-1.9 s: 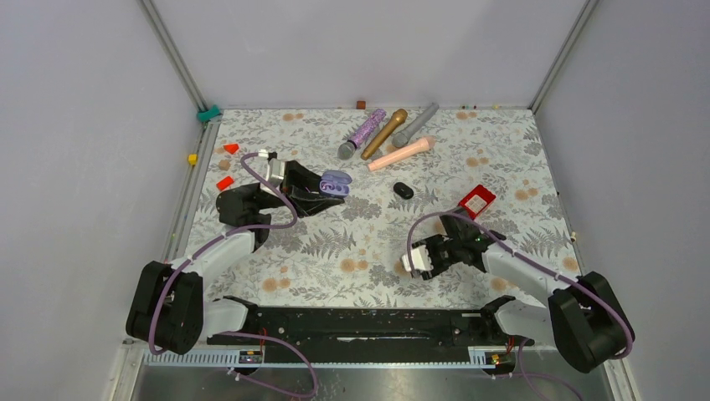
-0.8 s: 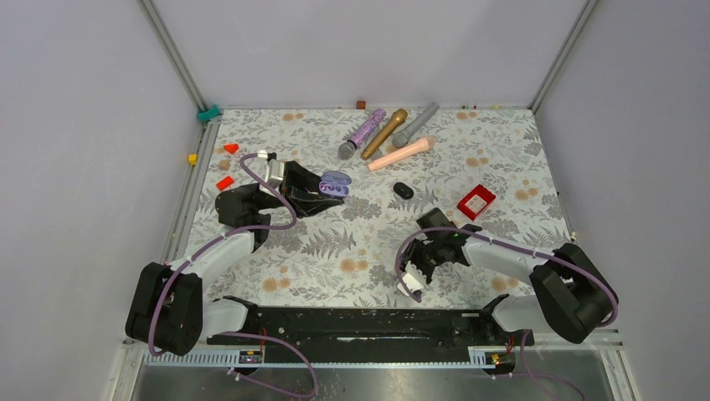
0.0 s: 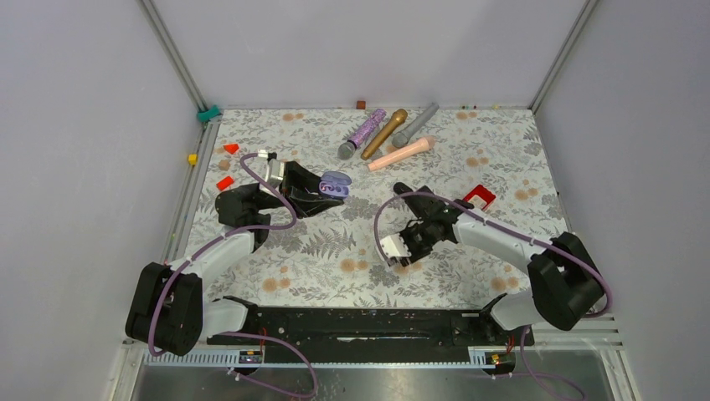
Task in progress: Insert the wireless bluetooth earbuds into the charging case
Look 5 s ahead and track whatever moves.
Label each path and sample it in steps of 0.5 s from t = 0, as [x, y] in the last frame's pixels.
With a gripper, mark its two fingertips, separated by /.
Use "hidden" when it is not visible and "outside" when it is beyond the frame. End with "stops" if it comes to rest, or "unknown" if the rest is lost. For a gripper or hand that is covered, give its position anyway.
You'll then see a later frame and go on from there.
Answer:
robot's right gripper: [406, 257]/[400, 247] [411, 262]/[403, 254] [411, 264]/[403, 257] [405, 262]/[398, 255] [396, 258]/[395, 257] [383, 226]/[383, 224] [389, 243]/[393, 237] [392, 227]/[405, 199] [411, 243]/[409, 229] [399, 240]/[397, 233] [400, 248]/[397, 240]

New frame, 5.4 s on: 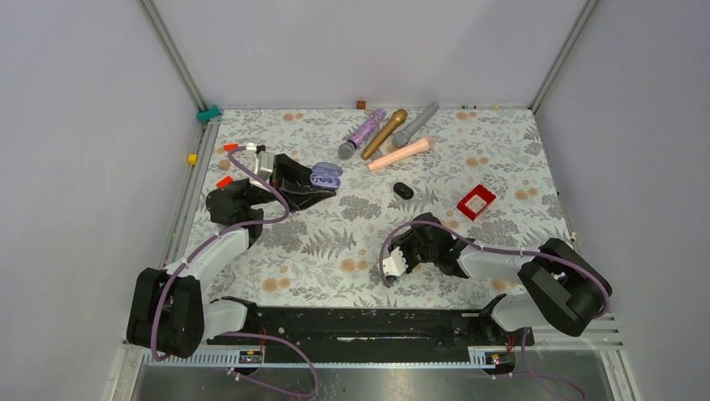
robot's right gripper: [398, 246]/[395, 238] [397, 245]/[393, 236] [397, 244]/[394, 237] [400, 247]/[396, 238] [400, 247]/[397, 241] [399, 246]/[396, 240] [398, 248]/[395, 242] [398, 255]/[392, 241] [386, 243]/[381, 229] [384, 233]/[382, 217] [395, 247]/[394, 235]

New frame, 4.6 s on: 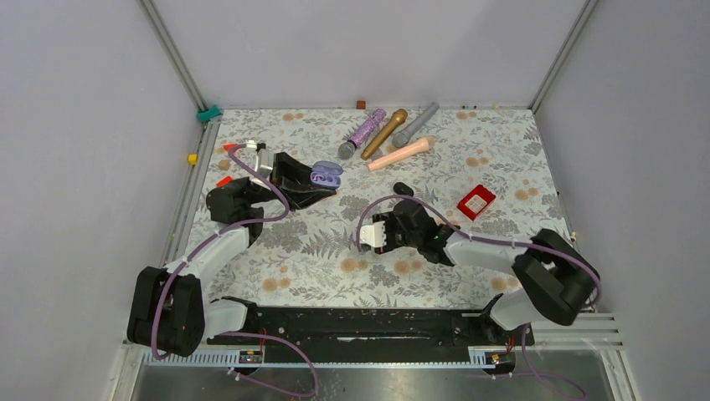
lavender earbud charging case: [326, 175] [326, 175] [326, 175] [326, 175] [326, 175] [331, 180] [343, 192] [356, 205] [362, 209] stops
small purple earbud: hidden [393, 230] hidden hidden hidden hidden hidden [379, 223] [375, 219] [372, 217] [369, 216]
robot's left gripper: [335, 178]/[335, 188] [335, 178]/[335, 188] [335, 178]/[335, 188] [335, 178]/[335, 188] [335, 178]/[335, 188] [335, 178]/[335, 189] [350, 198]/[348, 209] [363, 212]/[359, 222] [370, 220]/[365, 229] stops
robot's right gripper: [384, 233]/[383, 216] [394, 243]/[392, 234] [392, 239]/[391, 234] [394, 235]/[392, 229] [390, 228]/[390, 228] [394, 223]/[394, 223] [400, 206]/[400, 206] [392, 224]/[392, 224] [376, 212]/[376, 212] stops

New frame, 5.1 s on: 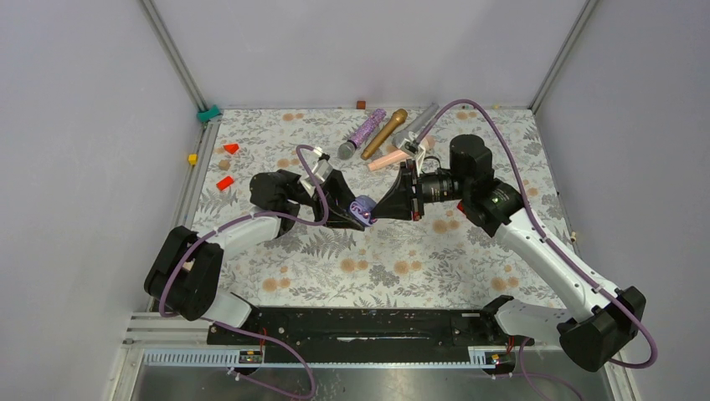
lavender earbud charging case: [363, 209] [363, 209] [363, 209] [363, 209] [363, 210] [362, 214] [362, 219] [362, 221] [375, 211] [373, 195] [353, 197]
robot's left gripper: [371, 217]/[366, 226] [370, 217]/[366, 226] [369, 218]/[365, 227] [370, 216]/[365, 225] [368, 217]/[363, 226] [368, 221]/[363, 230] [369, 224]/[364, 234] [370, 226]/[365, 235] [382, 216]/[379, 223] [375, 201]/[379, 202] [353, 207]/[357, 205]
robot's right gripper: [371, 213]/[371, 213] [370, 213]/[370, 213] [367, 218]/[368, 217] [375, 223]/[375, 206] [379, 216]/[388, 191] [376, 211]/[390, 182] [375, 216]/[387, 187] [383, 235]/[383, 204] [396, 189]/[417, 165] [411, 173]/[439, 156] [411, 172]/[440, 157]

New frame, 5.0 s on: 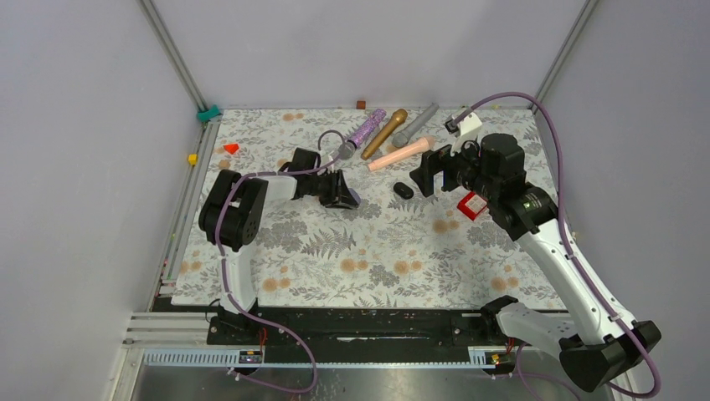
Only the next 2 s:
lavender earbud charging case: [351, 197] [387, 220] [391, 229] stops
robot's left gripper: [353, 207]/[358, 205] [385, 229]/[390, 230] [392, 237]/[407, 246] [362, 170]/[382, 190] [231, 136]/[274, 154]
robot's right gripper: [411, 172]/[440, 157] [413, 171]/[442, 157] [417, 169]/[447, 155] [451, 151]/[489, 138] [495, 184]/[541, 171]

